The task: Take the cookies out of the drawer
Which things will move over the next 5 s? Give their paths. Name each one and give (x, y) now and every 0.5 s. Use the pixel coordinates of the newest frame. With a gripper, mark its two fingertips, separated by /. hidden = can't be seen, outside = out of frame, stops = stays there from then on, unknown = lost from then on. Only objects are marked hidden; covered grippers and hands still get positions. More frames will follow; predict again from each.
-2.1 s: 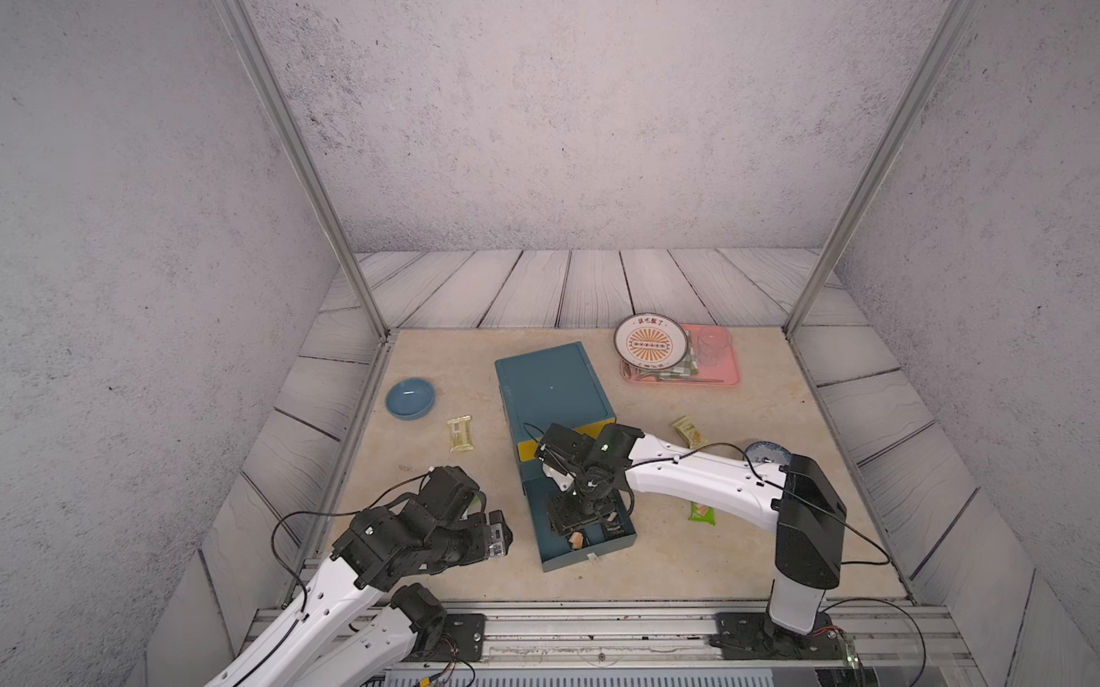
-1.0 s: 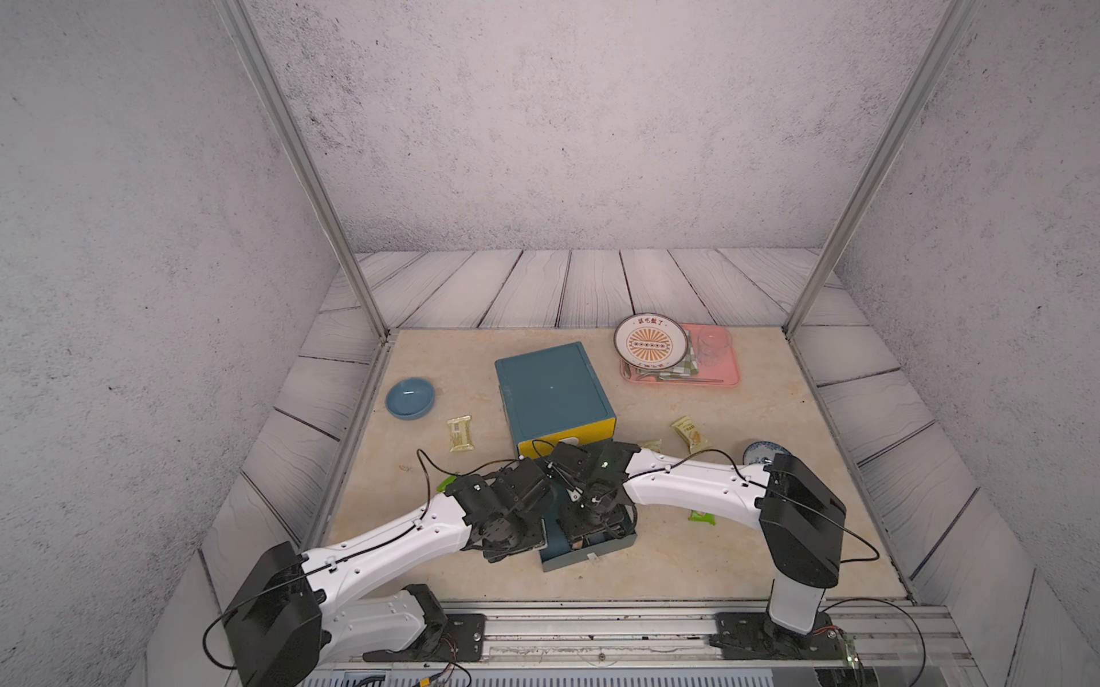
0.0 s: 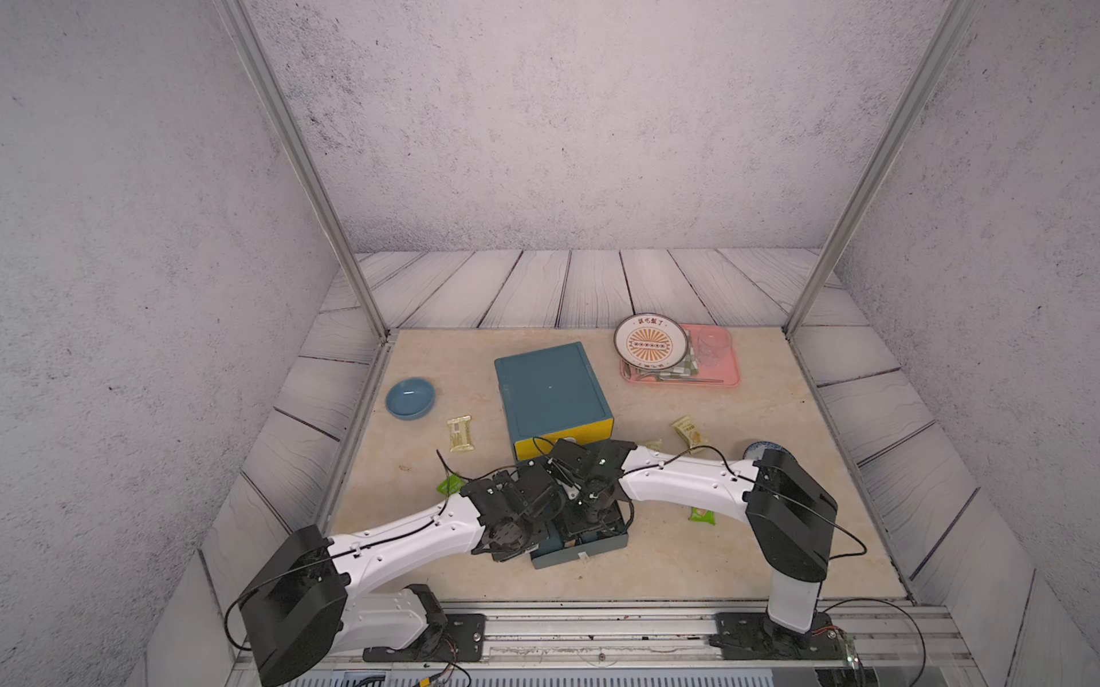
black cookie packet: (569, 534) hidden hidden hidden hidden (583, 519) (601, 499) (638, 484) (663, 510) (665, 520) (665, 520)
black cookie packet: (603, 517) (603, 515) (602, 512) (602, 510) (602, 510) hidden (607, 498) (604, 499) (596, 501) (589, 500) (586, 500)
robot's right gripper: (561, 539)/(585, 530) (557, 539)/(584, 530) (558, 543)/(583, 533) (557, 543)/(578, 534) (559, 539)/(573, 534) (573, 518)/(584, 515) (592, 497)/(604, 494) (644, 458)/(655, 459) (663, 516)/(677, 515) (649, 498)/(672, 499) (614, 502)/(633, 500)

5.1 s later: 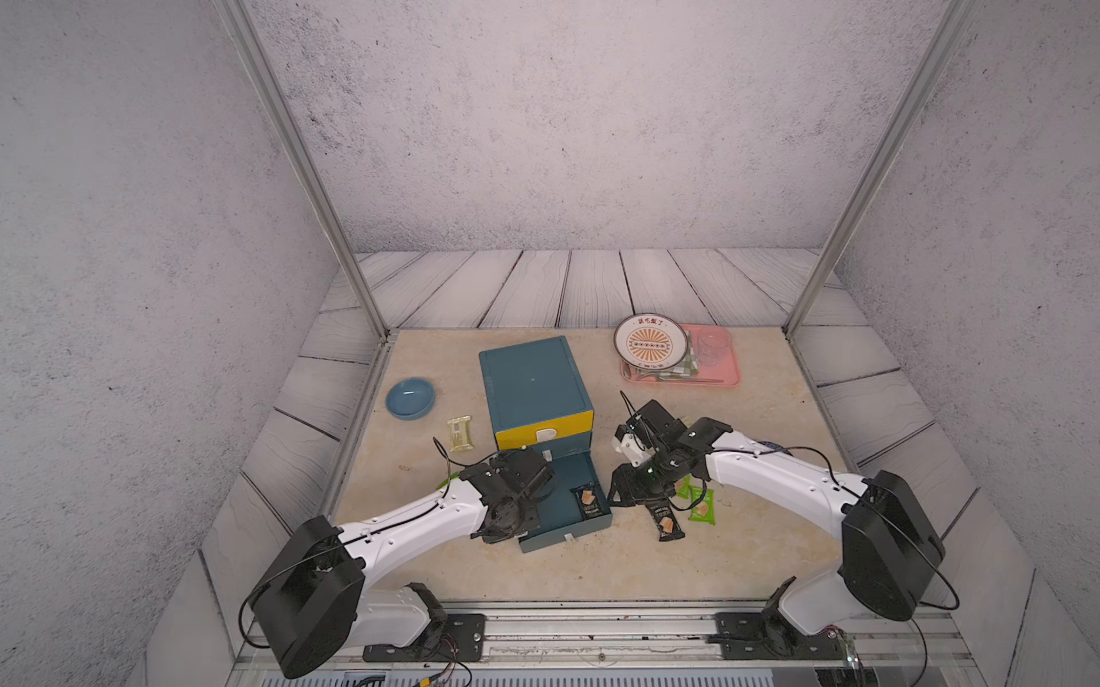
robot's left gripper: (516, 526)/(518, 525) (518, 525)/(520, 524) (517, 523)/(518, 523) (509, 510)/(529, 504) (560, 493)/(560, 493) (580, 496)/(580, 495) (584, 502)/(584, 502) (580, 502)/(580, 501) (552, 502)/(552, 502) (576, 482)/(577, 482) (579, 492)/(580, 491)
robot's right gripper: (609, 502)/(628, 501) (595, 494)/(613, 491) (599, 492)/(602, 492) (599, 491)/(600, 491) (598, 490)/(599, 490) (598, 490)/(599, 490) (595, 487)/(596, 486) stops

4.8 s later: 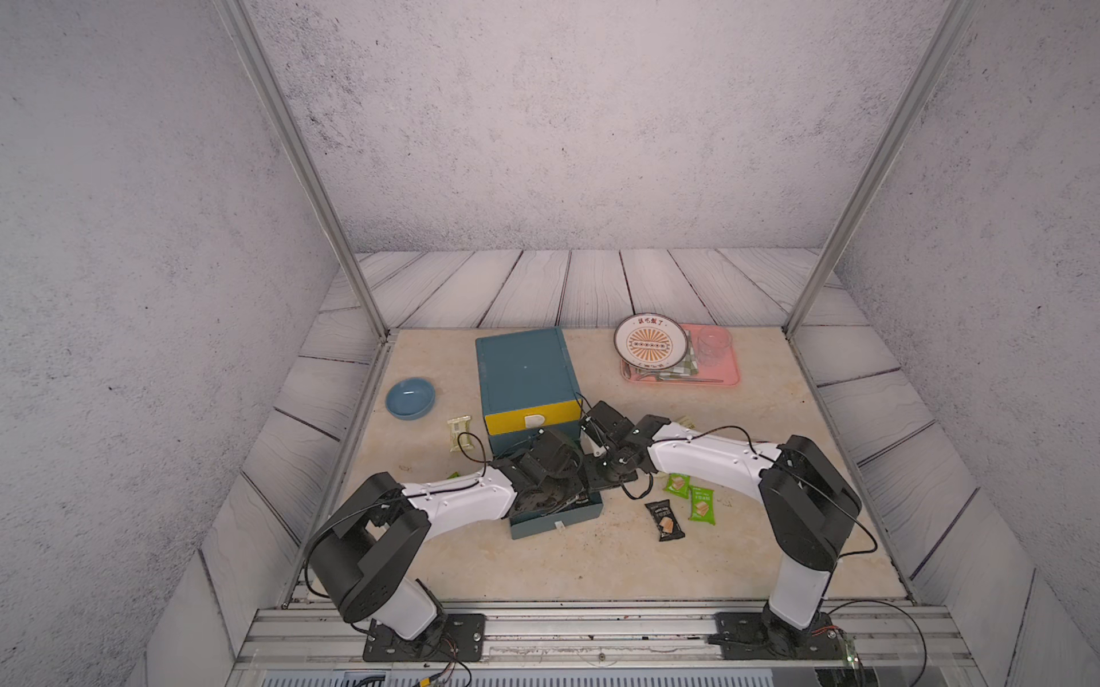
robot's left gripper: (581, 490)/(581, 489) (572, 497)/(572, 497) (552, 503)/(552, 503) (545, 492)/(556, 487) (568, 500)/(585, 493) (572, 501)/(588, 494) (548, 509)/(565, 503) (521, 512)/(539, 507) (519, 502)/(546, 495) (521, 512)/(558, 509) (530, 509)/(563, 507)

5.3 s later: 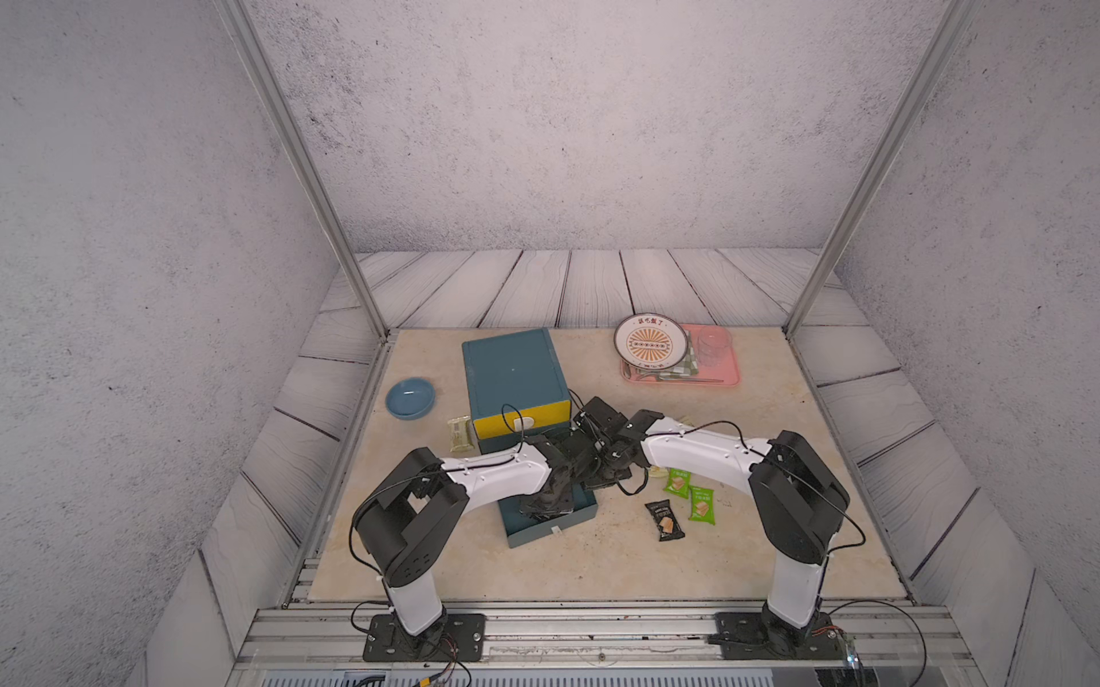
black cookie packet: hidden hidden hidden (543, 514) (548, 514) (545, 514) (539, 509) (535, 505) (534, 503) (534, 503) (528, 495)
robot's left gripper: (532, 509)/(558, 508) (535, 501)/(555, 501) (526, 508)/(562, 509) (532, 509)/(564, 508) (542, 508)/(561, 508) (535, 509)/(552, 510) (528, 501)/(548, 501) (520, 493)/(544, 492) (521, 505)/(554, 505) (529, 506)/(549, 506) (524, 491)/(543, 491)

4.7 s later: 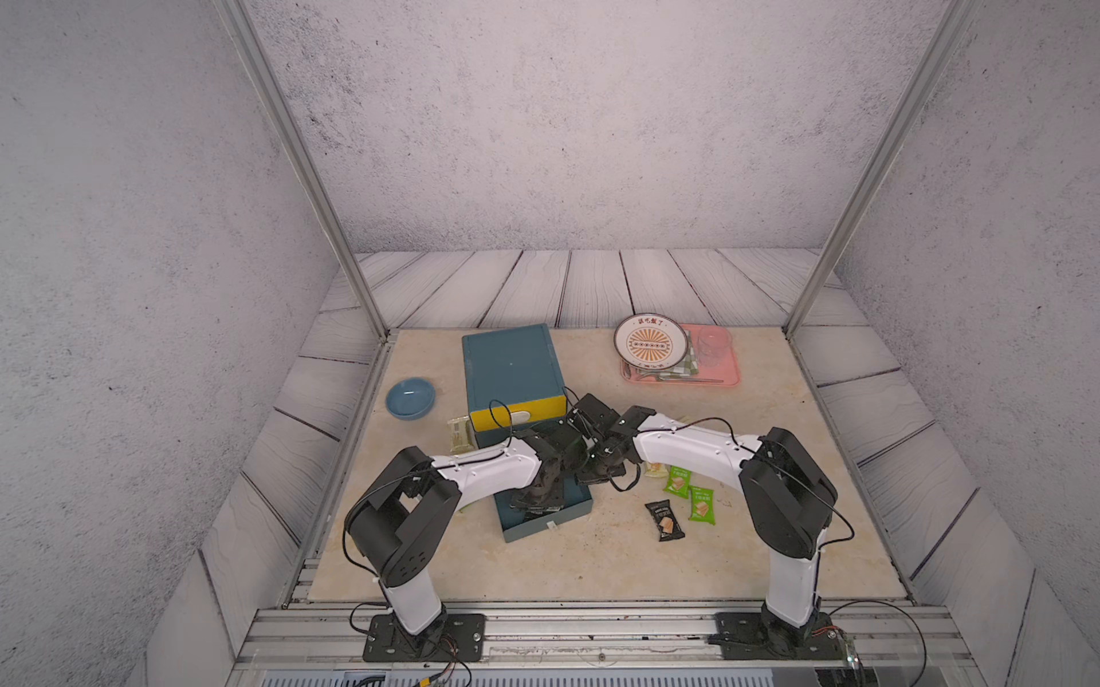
teal drawer: (536, 488) (535, 484) (534, 482) (533, 480) (529, 476) (530, 475) (531, 474) (531, 474) (531, 474) (527, 462) (523, 445)
black cookie packet: (534, 503) (523, 490) (490, 485) (431, 490) (401, 496) stops
robot's left gripper: (528, 505)/(547, 505) (522, 476)/(541, 475) (466, 463)/(487, 457) (400, 483)/(415, 470) (388, 496)/(412, 472) (418, 438)/(441, 411) (441, 322)/(465, 301) (496, 341)/(516, 328) (501, 354)/(522, 345) (503, 358)/(523, 351) (508, 359)/(527, 352)
robot's right gripper: (581, 478)/(582, 478) (579, 476)/(580, 476) (578, 476)/(579, 476) (577, 475)/(578, 475) (575, 469)/(576, 469) (572, 466)/(577, 465) (569, 455)/(587, 453) (578, 511)/(578, 511) (551, 518)/(551, 518) (538, 500)/(538, 500) (542, 463)/(542, 463)

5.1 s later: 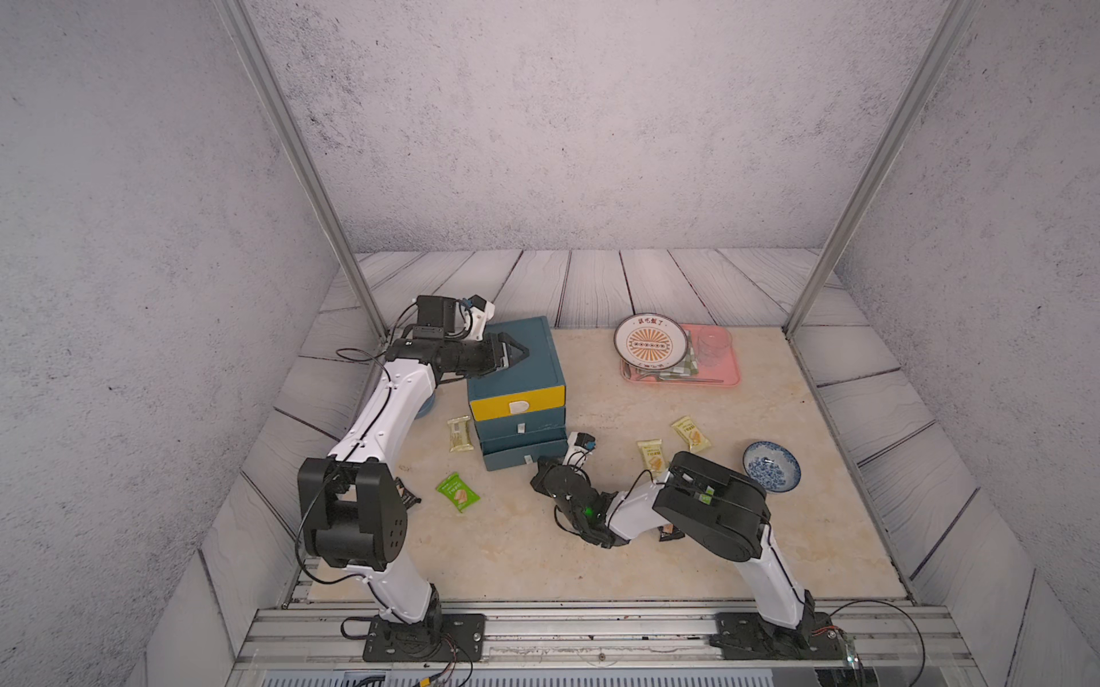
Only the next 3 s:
robot's left gripper: (511, 360)/(529, 354) (520, 366)/(535, 358) (510, 342)/(534, 323) (387, 389)/(429, 362) (387, 465)/(429, 446) (408, 429)/(450, 421) (408, 427)/(449, 419)
robot's right gripper: (541, 458)/(541, 458) (533, 446)/(533, 446) (551, 450)/(563, 454) (698, 423)/(747, 431) (733, 440)/(780, 450) (731, 423)/(775, 431) (730, 421)/(773, 429)

